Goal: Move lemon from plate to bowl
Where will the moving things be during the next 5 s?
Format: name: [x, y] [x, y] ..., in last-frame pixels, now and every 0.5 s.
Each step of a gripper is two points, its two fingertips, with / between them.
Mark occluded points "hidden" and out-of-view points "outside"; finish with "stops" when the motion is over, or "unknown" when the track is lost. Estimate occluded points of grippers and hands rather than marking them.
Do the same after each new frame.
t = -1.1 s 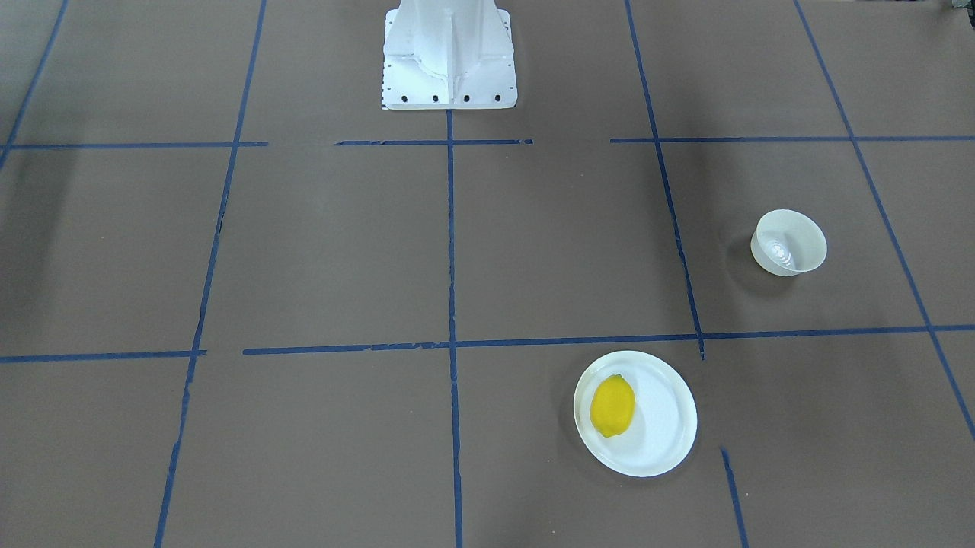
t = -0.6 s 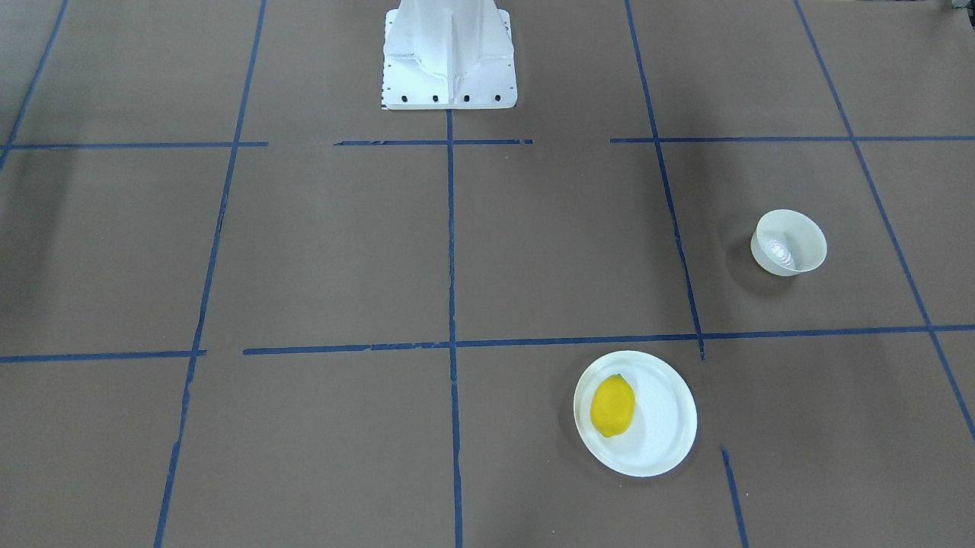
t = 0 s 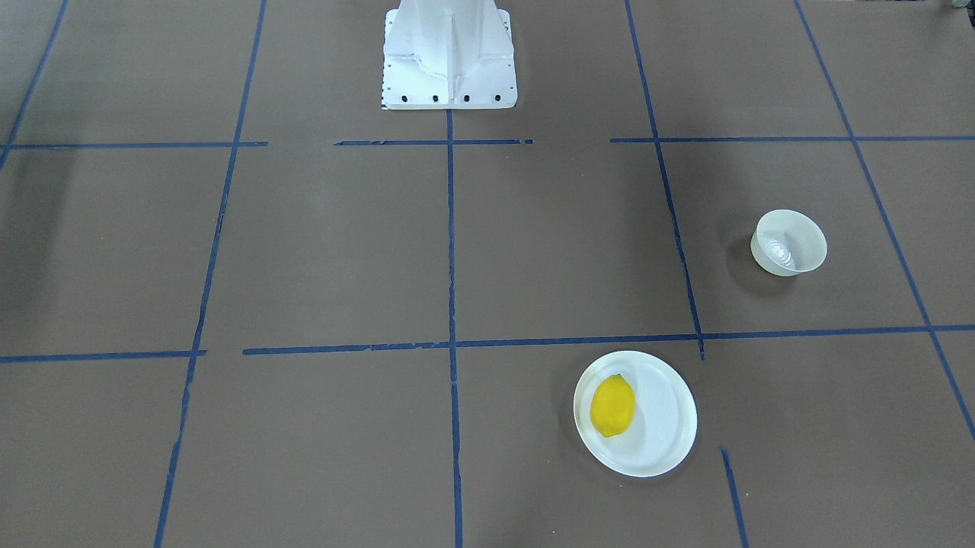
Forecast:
yellow lemon: [612, 405] [612, 405] [612, 405] [612, 405] [612, 405] [612, 405] [612, 405] [615, 413] [654, 391] [722, 331] [782, 277]
robot's left gripper: outside [955, 242]/[892, 222] [810, 280]/[747, 261] [719, 340]/[658, 331] [669, 396]/[610, 391] [646, 410]/[588, 407] [635, 410]/[579, 405] [623, 409]/[584, 406] [665, 408]/[623, 405] [727, 331]/[686, 328] [798, 272]/[760, 271]

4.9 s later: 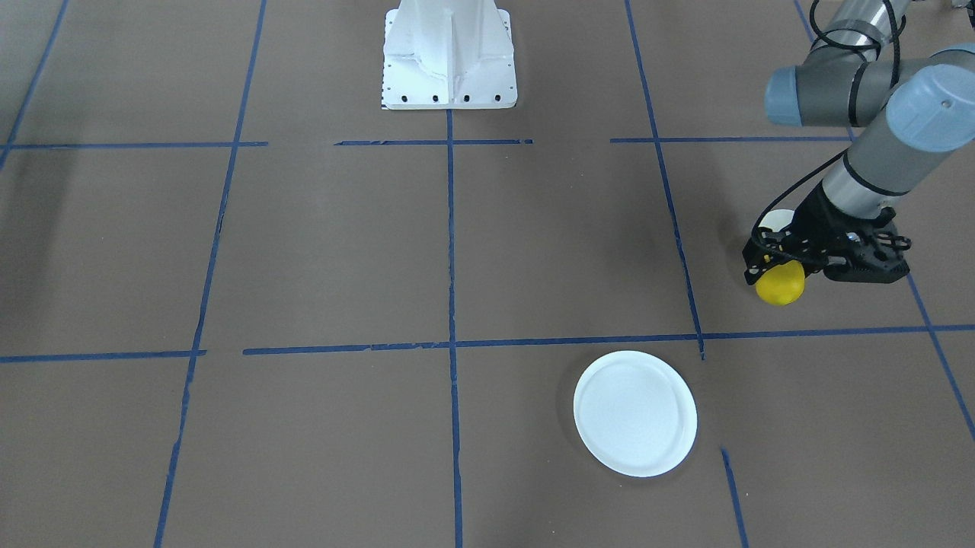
yellow lemon: [780, 282] [788, 265] [795, 248] [800, 236] [792, 242] stops
robot's left gripper: [783, 285]/[743, 284] [813, 249]/[779, 249] [806, 242]/[773, 243] [803, 234]/[770, 235] [811, 229]/[765, 230] [816, 223]/[766, 218] [911, 240]/[845, 227] outside/[964, 207] outside outside outside

